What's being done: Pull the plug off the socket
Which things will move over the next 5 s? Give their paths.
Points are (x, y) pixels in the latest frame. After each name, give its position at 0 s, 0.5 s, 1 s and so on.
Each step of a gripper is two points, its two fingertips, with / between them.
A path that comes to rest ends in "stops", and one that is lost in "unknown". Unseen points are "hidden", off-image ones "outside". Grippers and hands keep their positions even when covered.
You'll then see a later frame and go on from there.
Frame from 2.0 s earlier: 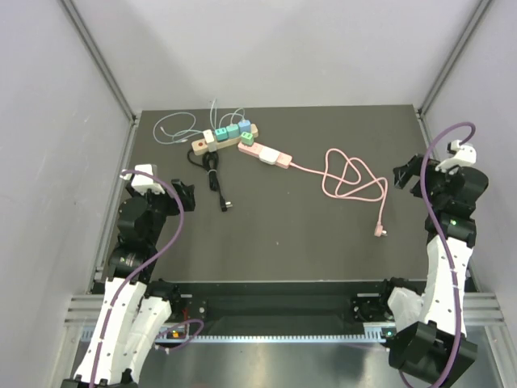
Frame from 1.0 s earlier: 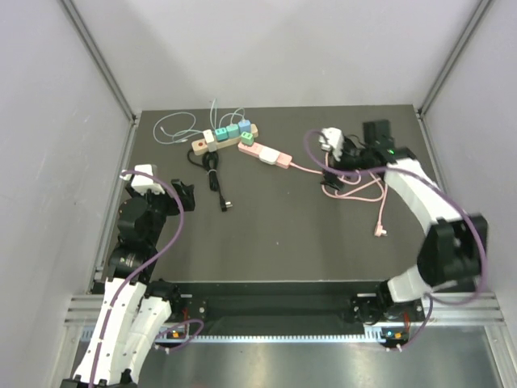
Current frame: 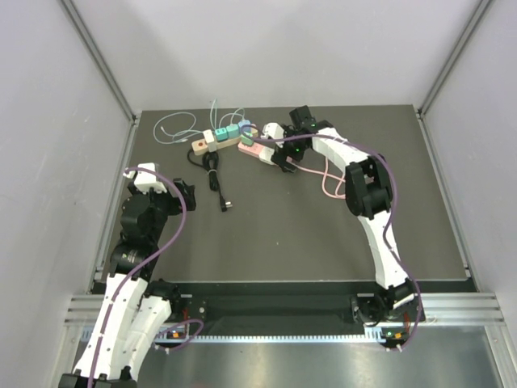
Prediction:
pink power strip: (265, 154) (265, 154) (267, 159) (269, 179) (269, 184) stops
white square adapter: (269, 156) (269, 156) (271, 161) (271, 180) (271, 187) stops
green plug adapter: (247, 138) (247, 138) (250, 143) (251, 162) (252, 167) stops
robot's left gripper: (164, 188)/(192, 185) (164, 188)/(192, 185) (180, 188)/(203, 182) (232, 211)/(240, 197) (255, 206)/(262, 191) (266, 194)/(271, 182) (265, 190)/(270, 181) (267, 184)/(271, 179) (271, 182)/(274, 178) (275, 185)/(279, 178) (277, 185)/(279, 182)
robot's right gripper: (282, 171)/(287, 151) (281, 167)/(284, 156) (284, 172)/(286, 163) (285, 191)/(290, 182) (283, 199)/(289, 191) stops

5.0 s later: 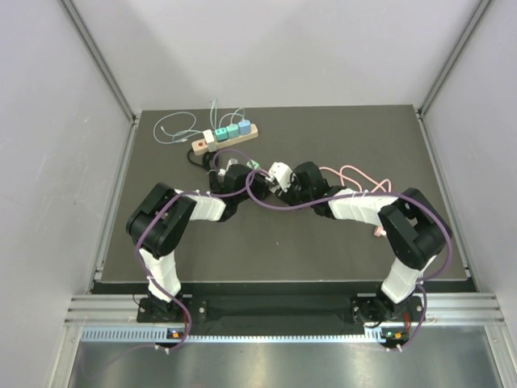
pink power strip: (272, 185) (274, 184) (274, 176) (276, 170) (279, 165) (282, 161) (305, 160) (308, 157) stops
white square adapter: (273, 188) (275, 190) (278, 185) (279, 181) (281, 178) (282, 176) (276, 173) (253, 181) (200, 199) (164, 217) (166, 214)
green plug adapter: (254, 167) (255, 168) (258, 157) (262, 150) (265, 144) (268, 144) (287, 142) (288, 140) stops
robot's left gripper: (277, 185)/(279, 182) (277, 187)/(279, 184) (279, 182)/(281, 179) (280, 179)/(282, 177) (284, 174)/(286, 172) (285, 172)/(287, 171) (279, 174)/(281, 173) (267, 183)/(270, 181) (183, 198)/(185, 194) (160, 217)/(162, 211) (155, 220)/(162, 201)
robot's right gripper: (285, 199)/(291, 190) (283, 203)/(292, 189) (284, 199)/(293, 184) (281, 203)/(287, 191) (279, 197)/(283, 189) (283, 192)/(284, 191) (301, 185)/(304, 184) (308, 181)/(312, 180) stops

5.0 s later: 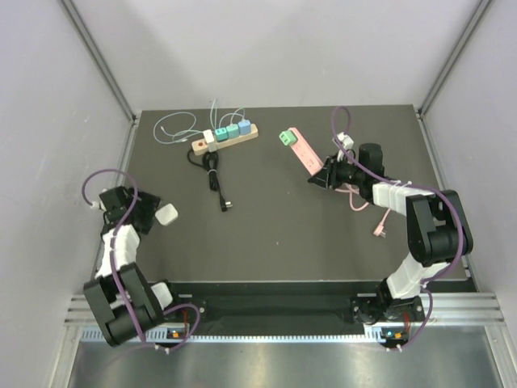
pink power strip: (307, 153) (305, 155) (287, 166) (284, 171) (283, 171) (283, 171) (290, 180) (298, 185) (299, 182) (300, 183) (315, 171)
green plug adapter: (288, 137) (285, 141) (264, 157) (261, 164) (261, 164) (262, 163) (269, 169) (276, 173) (278, 171) (276, 173) (262, 182)
robot's left gripper: (154, 219)/(161, 199) (182, 194)/(192, 178) (244, 176)/(253, 163) (252, 165)/(262, 152) (259, 163)/(265, 155) (262, 160)/(265, 156) (270, 166)/(273, 162) (276, 171)/(280, 167) (278, 168)/(282, 164) (276, 170)/(281, 167) (268, 177)/(273, 174)
robot's right gripper: (308, 179)/(312, 178) (307, 182)/(310, 180) (295, 191)/(298, 188) (292, 195)/(295, 191) (292, 195)/(295, 191) (292, 195)/(295, 191) (286, 197)/(291, 189) (289, 191)/(292, 188) (291, 187)/(295, 184) (292, 188)/(294, 185) (313, 173)/(317, 171)

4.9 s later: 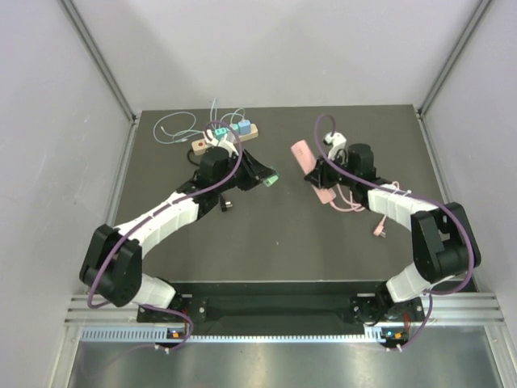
pink power strip: (313, 172) (320, 170) (321, 170) (322, 169) (323, 168) (326, 167) (332, 168) (350, 144) (357, 137) (356, 141) (356, 141)
green plug adapter: (270, 179) (238, 191) (185, 218) (172, 232) (175, 240) stops
robot's left gripper: (270, 176)/(275, 172) (233, 188)/(238, 184) (176, 220)/(181, 215) (167, 234)/(172, 229) (162, 238)/(172, 230) (155, 225)/(177, 206) (167, 193)/(190, 182) (171, 193)/(195, 186) (172, 194)/(195, 187) (172, 194)/(195, 188) (176, 188)/(198, 180)
robot's right gripper: (305, 177)/(310, 175) (313, 174)/(317, 172) (313, 173)/(318, 172) (314, 173)/(318, 171) (315, 172)/(319, 170) (315, 172)/(319, 170) (325, 173)/(329, 172) (341, 145)/(345, 145) (350, 142)/(354, 143) (351, 139)/(365, 140) (354, 138)/(371, 133)

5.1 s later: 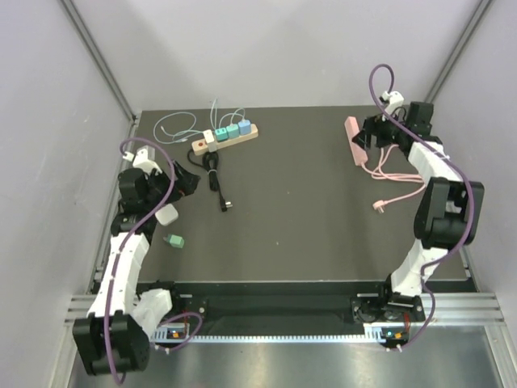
beige power strip with coloured chargers: (225, 139) (225, 139) (225, 139) (225, 139) (229, 142) (234, 147) (265, 165) (277, 180) (282, 190) stops
small white charger plug: (209, 139) (209, 139) hidden (209, 139) hidden hidden (245, 162) (252, 173) (257, 179) stops
robot's left gripper: (178, 185)/(198, 177) (186, 169)/(206, 158) (201, 144)/(220, 138) (201, 146)/(216, 142) (205, 146)/(213, 144) (211, 148)/(218, 147) (241, 166)/(248, 166) (250, 178)/(257, 179) (254, 183)/(260, 185) stops
robot's right gripper: (352, 140)/(368, 133) (321, 173)/(333, 159) (326, 181)/(338, 167) (328, 179)/(341, 165) (329, 179)/(342, 166) (332, 177)/(345, 165) (325, 187)/(335, 178) (313, 192)/(323, 187) (303, 200)/(311, 197) (297, 208)/(303, 206) (296, 210)/(301, 209)

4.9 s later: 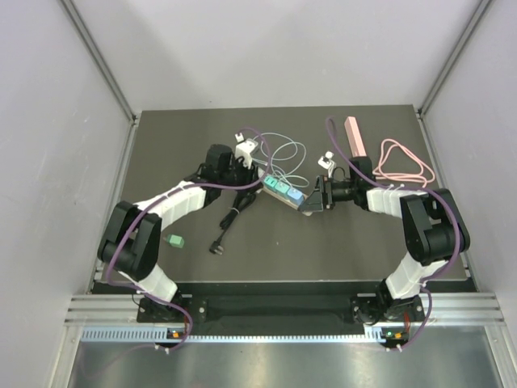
small white charger plug: (259, 177) (262, 177) (264, 175) (267, 175) (265, 173) hidden hidden (263, 181) (263, 181) (220, 177) (185, 192)
robot's left gripper: (257, 182)/(263, 185) (257, 180)/(263, 184) (259, 179)/(265, 183) (260, 176)/(266, 181) (261, 175)/(268, 179) (257, 182)/(264, 186) (258, 182)/(266, 184) (259, 184)/(266, 186) (260, 181)/(267, 184) (217, 173)/(224, 172) (176, 197)/(182, 192)
robot's right gripper: (296, 209)/(301, 208) (297, 211)/(299, 211) (301, 209)/(304, 209) (305, 207)/(307, 207) (307, 204)/(309, 204) (309, 203)/(311, 203) (310, 201)/(312, 201) stops

